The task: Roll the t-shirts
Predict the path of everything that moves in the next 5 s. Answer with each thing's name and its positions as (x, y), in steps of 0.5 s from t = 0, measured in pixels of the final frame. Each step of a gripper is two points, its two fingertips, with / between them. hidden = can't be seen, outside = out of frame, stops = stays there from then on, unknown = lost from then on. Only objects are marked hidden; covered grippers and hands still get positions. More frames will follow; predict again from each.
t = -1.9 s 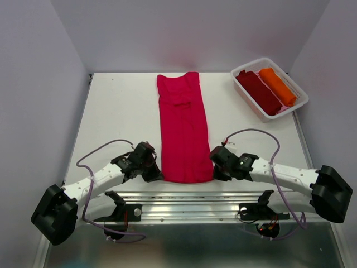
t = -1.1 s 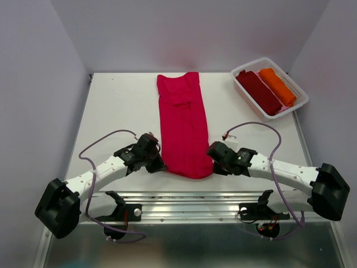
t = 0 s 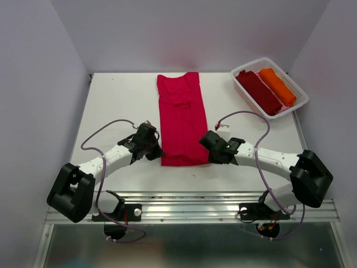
robot's left gripper: (164, 154)/(164, 154) (153, 146)/(164, 140) (165, 150)/(165, 150) (168, 151)/(168, 151) (163, 152)/(163, 152) (162, 148)/(162, 148) (165, 152)/(165, 152) (163, 150)/(163, 150) (157, 150)/(157, 150) (152, 163)/(162, 158) (157, 163)/(162, 160)
robot's right gripper: (213, 158)/(213, 158) (207, 148)/(219, 150) (216, 156)/(216, 156) (205, 155)/(205, 155) (202, 153)/(202, 153) (199, 145)/(199, 145) (198, 151)/(198, 151) (203, 150)/(203, 150) (203, 144)/(203, 144) (207, 160)/(215, 161) (205, 163)/(210, 164)

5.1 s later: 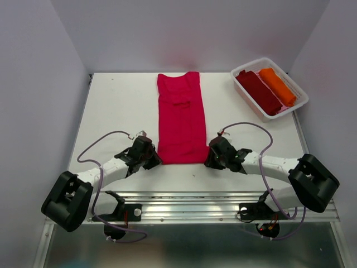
robot's left gripper: (159, 162)/(162, 161) (161, 162)/(161, 162) (160, 162)/(160, 162) (160, 163)/(160, 163) (158, 166)/(158, 166) (158, 161)/(158, 161) (157, 158)/(157, 158) (158, 154)/(158, 154) (157, 151)/(157, 151) (155, 147)/(155, 147) (157, 140)/(157, 140)
robot's right gripper: (205, 163)/(209, 164) (205, 162)/(208, 163) (205, 163)/(208, 164) (204, 162)/(204, 162) (208, 164)/(208, 164) (209, 165)/(209, 165) (207, 162)/(207, 162) (206, 158)/(206, 158) (206, 154)/(206, 154) (205, 152)/(205, 152) (204, 147)/(205, 147)

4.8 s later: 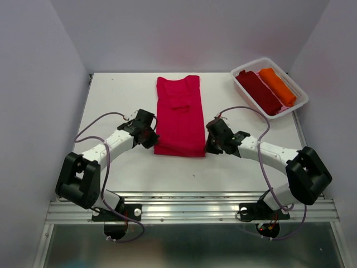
robot's left gripper: (157, 142)/(157, 142) (151, 142)/(160, 135) (146, 131)/(150, 128) (162, 139)/(162, 139) (163, 141)/(163, 141) (161, 138)/(161, 138) (160, 137)/(160, 137) (160, 140)/(160, 140) (164, 139)/(164, 139) (166, 145)/(166, 145) (160, 137)/(160, 137)
robot's right gripper: (205, 149)/(205, 149) (201, 141)/(208, 143) (203, 138)/(207, 139) (199, 147)/(199, 147) (199, 145)/(199, 145) (199, 143)/(199, 143) (197, 137)/(197, 137) (196, 142)/(196, 142) (193, 137)/(193, 137) (188, 145)/(188, 145) (195, 135)/(195, 135)

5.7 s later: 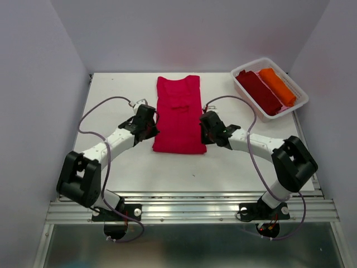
magenta t-shirt: (179, 117) (179, 117) (179, 117) (181, 118) (188, 123) (196, 129) (196, 130) (196, 130) (196, 130) (195, 130) (191, 132)
robot's left gripper: (155, 132)/(155, 132) (142, 118)/(142, 118) (162, 136)/(162, 136) (165, 144)/(165, 144) (164, 142)/(164, 142) (160, 135)/(160, 135) (126, 110)/(126, 110) (108, 124)/(111, 121) (109, 125)/(112, 123) stops
robot's right gripper: (202, 138)/(202, 138) (195, 132)/(195, 132) (198, 118)/(199, 118) (198, 117)/(199, 117) (206, 132)/(206, 132) (207, 144)/(208, 144) (176, 138)/(186, 135) (159, 153)/(170, 144) (161, 155)/(170, 147) (166, 151)/(166, 151) (158, 153)/(158, 153)

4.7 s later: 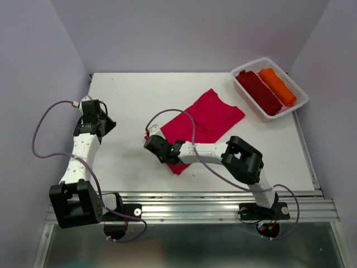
robot's left gripper: (110, 127)/(113, 124) (110, 127)/(113, 124) (110, 127)/(113, 124) (110, 127)/(113, 124) (111, 127)/(114, 124) (111, 127)/(114, 124) (134, 133)/(134, 133) (147, 139)/(147, 139) (151, 138)/(151, 138) (150, 135)/(150, 135) (144, 131)/(144, 131)
robot's right gripper: (164, 153)/(164, 153) (156, 155)/(156, 155) (157, 154)/(157, 154) (161, 152)/(161, 152) (162, 149)/(162, 149) (160, 148)/(160, 148) (160, 149)/(160, 149) (163, 146)/(163, 146) (165, 148)/(165, 148) (165, 148)/(165, 148) (159, 151)/(159, 151)

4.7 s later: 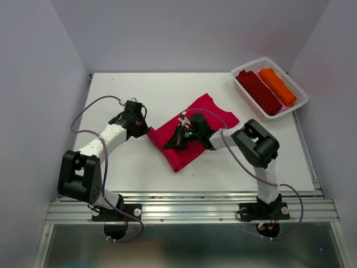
robot's left gripper: (147, 132)/(147, 132) (143, 133)/(143, 133) (143, 137)/(143, 137) (147, 137)/(147, 137) (151, 138)/(151, 138) (152, 136)/(152, 136) stops
robot's right gripper: (163, 149)/(163, 149) (157, 149)/(157, 149) (157, 150)/(157, 150) (158, 151)/(158, 151) (159, 148)/(160, 150) (162, 147)/(168, 150) (164, 155)/(175, 154) (166, 157)/(179, 154) (160, 168)/(174, 159) (164, 170)/(174, 163) (168, 166)/(169, 166)

